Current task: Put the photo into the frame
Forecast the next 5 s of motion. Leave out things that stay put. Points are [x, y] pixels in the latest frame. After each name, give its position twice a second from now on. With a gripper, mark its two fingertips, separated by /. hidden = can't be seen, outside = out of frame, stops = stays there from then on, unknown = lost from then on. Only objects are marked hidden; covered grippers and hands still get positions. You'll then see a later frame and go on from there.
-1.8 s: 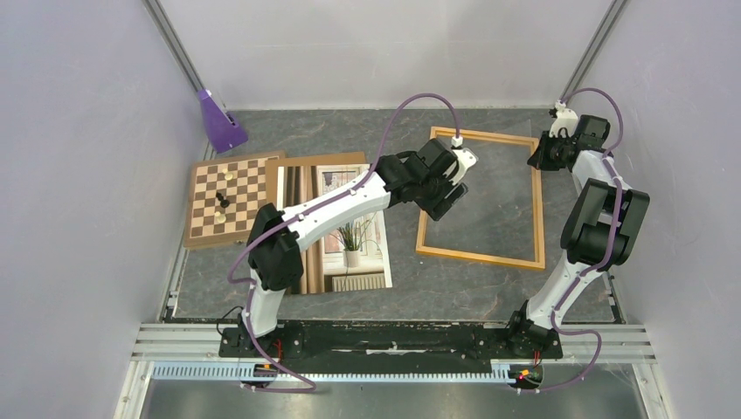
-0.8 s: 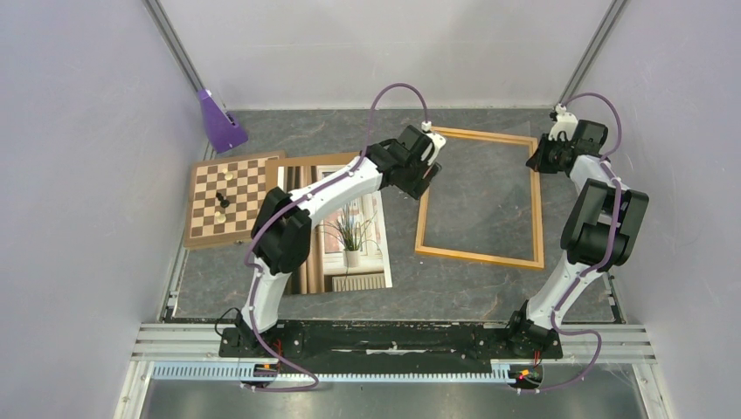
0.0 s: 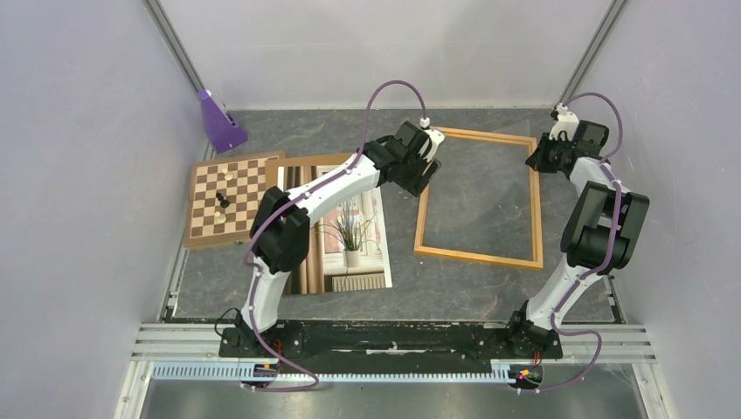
robot's left gripper: [404, 177]/[422, 190] [442, 184]/[459, 197] [458, 199]/[474, 213] [467, 205]/[483, 220] [486, 208]/[499, 226] [489, 205]/[501, 224] [490, 211]/[503, 230] stops
robot's right gripper: [527, 161]/[528, 161] [527, 162]/[527, 162] [527, 162]/[527, 162] [525, 162]/[526, 162] [525, 163]/[526, 163] [525, 165]/[526, 165] [525, 165]/[526, 165] [525, 166]/[527, 167] [520, 169]/[533, 169] [517, 168]/[536, 169] [519, 159]/[545, 160]

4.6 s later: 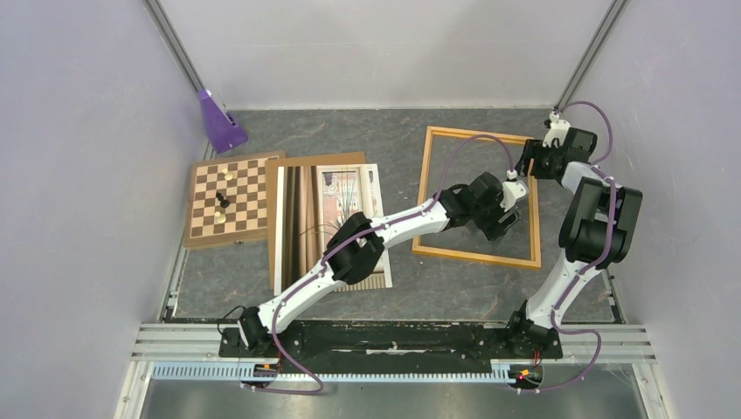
wooden picture frame: [478, 196] [478, 196] [478, 196] [478, 196] [478, 196] [478, 198] [472, 208] [463, 222] [461, 227] stops
robot's left gripper: [491, 213]/[505, 233] [488, 213]/[503, 234] [469, 173]/[489, 192] [404, 165]/[426, 178] [400, 166]/[422, 178] [399, 168]/[420, 180] [392, 172]/[413, 183] [380, 173]/[403, 184] [370, 174]/[393, 184] [328, 167]/[355, 176] [299, 190]/[327, 196]
robot's right gripper: [517, 168]/[537, 169] [521, 157]/[547, 158] [527, 166]/[551, 167] [526, 178]/[542, 179] [530, 182]/[537, 182] [533, 184]/[537, 184] [524, 191]/[529, 191] [514, 203]/[519, 203] [509, 209]/[520, 209] [492, 177]/[521, 171] [432, 201]/[455, 175]

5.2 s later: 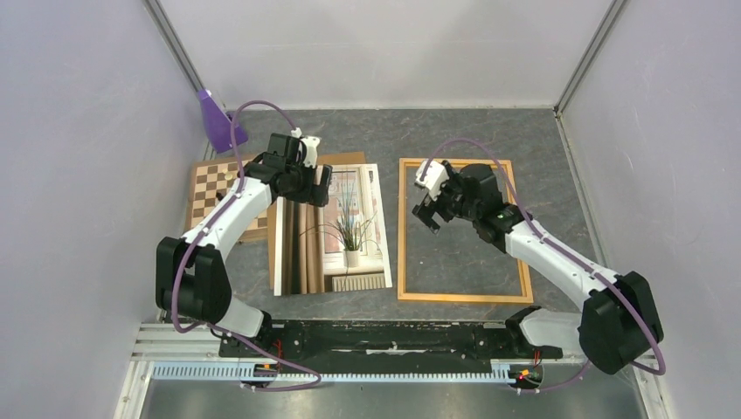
plant photo with white back: [331, 227] [331, 227] [331, 227] [331, 227] [331, 227] [331, 227] [331, 227] [331, 226] [332, 222] [331, 218] [331, 196]
robot's left gripper: [299, 194]/[326, 201] [288, 205]/[314, 210] [280, 215]/[306, 223] [270, 217]/[298, 225] [269, 215]/[297, 223] [269, 214]/[296, 222] [270, 212]/[298, 220] [270, 212]/[298, 220] [270, 209]/[297, 217] [266, 200]/[294, 208] [249, 157]/[281, 165]
robot's right gripper: [417, 214]/[434, 184] [387, 249]/[393, 216] [369, 290]/[364, 254] [359, 294]/[355, 261] [354, 301]/[351, 270] [350, 296]/[350, 269] [341, 299]/[342, 277] [342, 287]/[342, 273] [347, 278]/[346, 272] [342, 271]/[342, 270] [346, 222]/[346, 221]

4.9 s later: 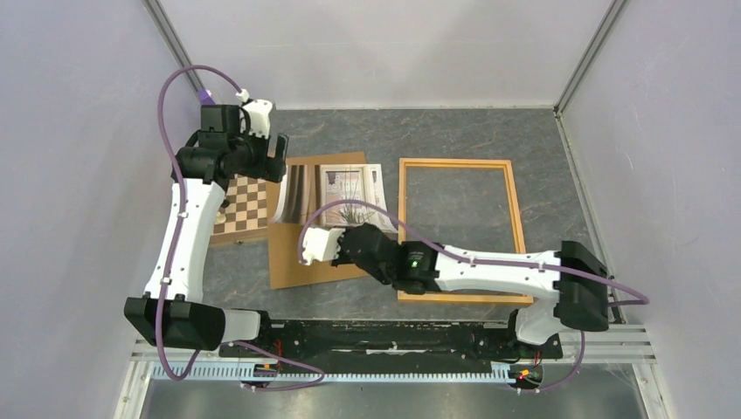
plant photo with white back: [331, 198] [332, 183] [337, 179] [338, 176] [338, 173] [342, 170] [348, 170] [345, 157] [341, 124] [333, 137] [366, 194]
robot's left gripper: [251, 161]/[284, 170] [244, 132]/[276, 150] [255, 159]/[279, 183] [259, 165]/[277, 194] [281, 151]/[295, 182] [304, 169]/[312, 198] [309, 174]/[312, 187] [310, 169]/[310, 169] [302, 104]/[302, 104] [317, 124]/[317, 124] [351, 184]/[351, 184]
robot's right gripper: [343, 227]/[343, 227] [357, 180]/[357, 179] [368, 168]/[368, 167] [368, 163]/[368, 163] [366, 161]/[366, 160] [367, 157]/[367, 156] [372, 151]/[373, 151] [371, 148]/[382, 131] [425, 103]/[462, 73] [447, 149]/[471, 129] [439, 177]/[453, 149]

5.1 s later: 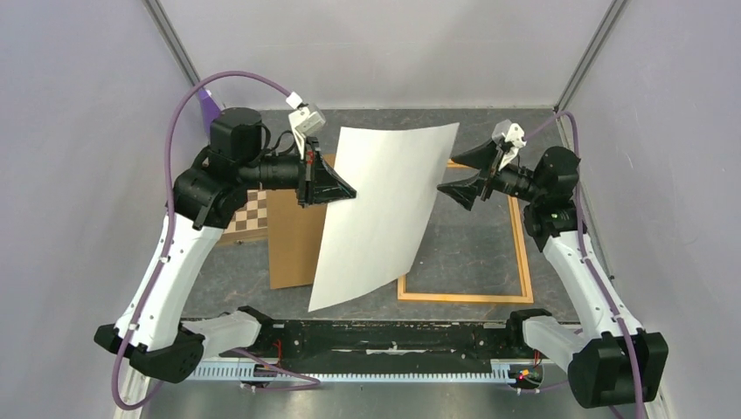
plant photo with white back: [381, 208] [384, 206] [388, 212] [392, 212] [398, 197] [404, 205] [421, 187] [433, 200] [451, 206] [467, 212] [469, 218]
robot's left gripper: [356, 192]/[356, 192] [359, 200]/[359, 200] [359, 205]/[359, 205] [358, 204]/[358, 204] [359, 191]/[359, 191] [369, 181]/[371, 184] [371, 174]/[373, 177] [378, 183]/[379, 185] [380, 182]/[393, 203] stops
robot's right gripper: [439, 185]/[452, 158] [439, 211]/[446, 182] [439, 207]/[446, 177] [442, 205]/[442, 196] [449, 176]/[450, 172] [454, 184]/[454, 184] [469, 165]/[470, 165] [486, 184]/[487, 183] [502, 189]/[503, 189] [507, 187]/[507, 187] [503, 198]/[503, 197]

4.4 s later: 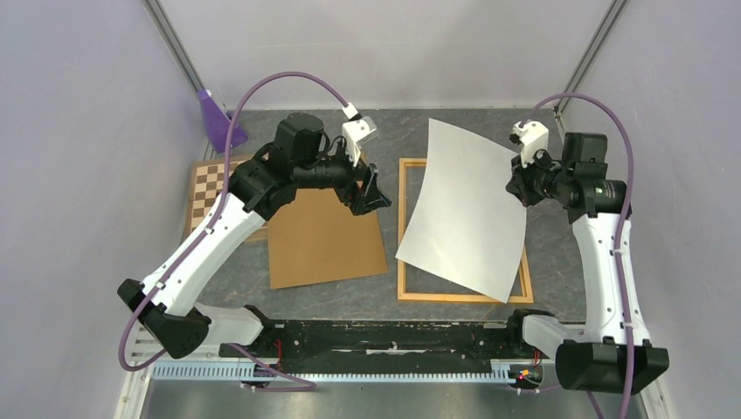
plant photo with white back: [467, 212] [468, 218] [470, 223] [468, 225] [466, 227] [464, 226] stops
robot's right gripper: [507, 186]/[507, 186] [503, 198]/[503, 198] [503, 186]/[504, 186] [499, 187]/[499, 187] [495, 189]/[495, 189] [492, 184]/[492, 184] [492, 190]/[492, 189] [492, 188]/[492, 188] [491, 191]/[492, 191] [490, 192]/[497, 187] [486, 189]/[503, 178]

